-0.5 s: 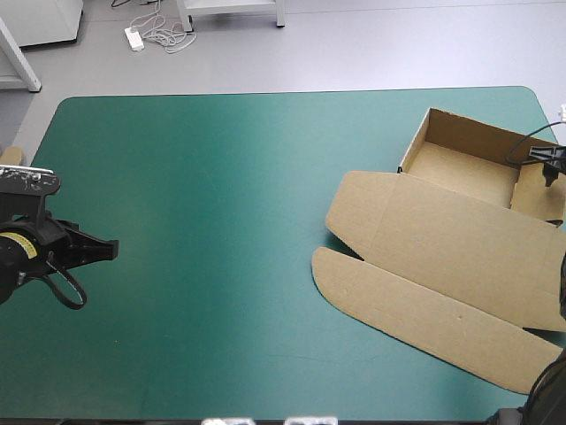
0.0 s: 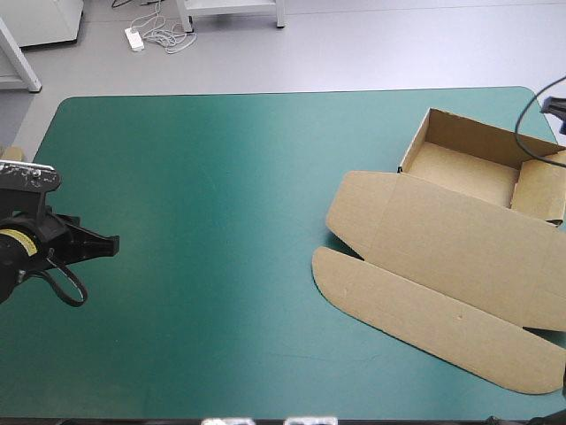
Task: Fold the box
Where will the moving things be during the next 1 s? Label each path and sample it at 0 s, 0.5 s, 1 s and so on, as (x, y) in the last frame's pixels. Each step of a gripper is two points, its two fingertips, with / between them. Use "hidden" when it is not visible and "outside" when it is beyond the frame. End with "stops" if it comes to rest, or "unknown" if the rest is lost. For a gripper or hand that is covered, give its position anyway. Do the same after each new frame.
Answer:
left gripper: (76, 222)/(71, 221) (97, 230)/(91, 229) (115, 275)/(109, 274)
right gripper: outside (495, 183)/(517, 180) (470, 271)/(487, 267)

